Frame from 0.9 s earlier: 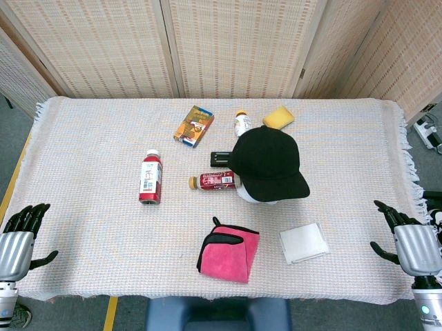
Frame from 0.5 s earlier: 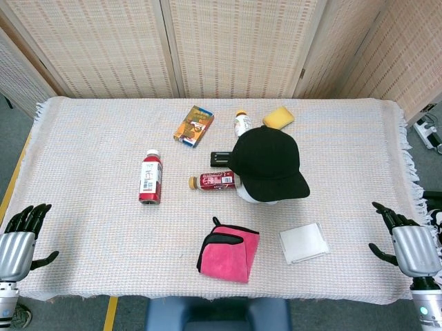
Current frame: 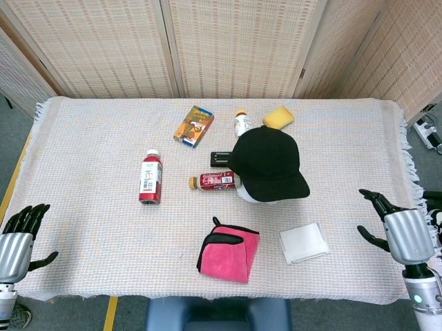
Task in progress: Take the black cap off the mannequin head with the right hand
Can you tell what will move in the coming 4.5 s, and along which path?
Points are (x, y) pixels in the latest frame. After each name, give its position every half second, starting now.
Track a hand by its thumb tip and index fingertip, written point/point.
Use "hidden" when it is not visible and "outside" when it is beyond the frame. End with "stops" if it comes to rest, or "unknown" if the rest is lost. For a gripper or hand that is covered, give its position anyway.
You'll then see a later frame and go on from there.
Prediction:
black cap: (268, 164) (268, 164) (266, 163) (265, 152) (264, 134) (258, 123) (287, 108) (326, 138) (322, 160) (320, 163)
left robot hand: (57, 252)/(50, 205) (57, 254)/(49, 206) (54, 256)/(46, 208) (56, 256)/(47, 208) (60, 255)/(52, 208) (62, 254)/(55, 206) (66, 254)/(59, 207) (69, 258)/(63, 210) stops
right robot hand: (358, 227)/(359, 190) (311, 206)/(305, 173) (286, 195)/(284, 174) (281, 175)/(282, 159) (277, 148)/(280, 133) (276, 128)/(279, 108) (303, 114)/(305, 92) (342, 145)/(344, 123) (330, 171)/(329, 148) (320, 188)/(314, 161)

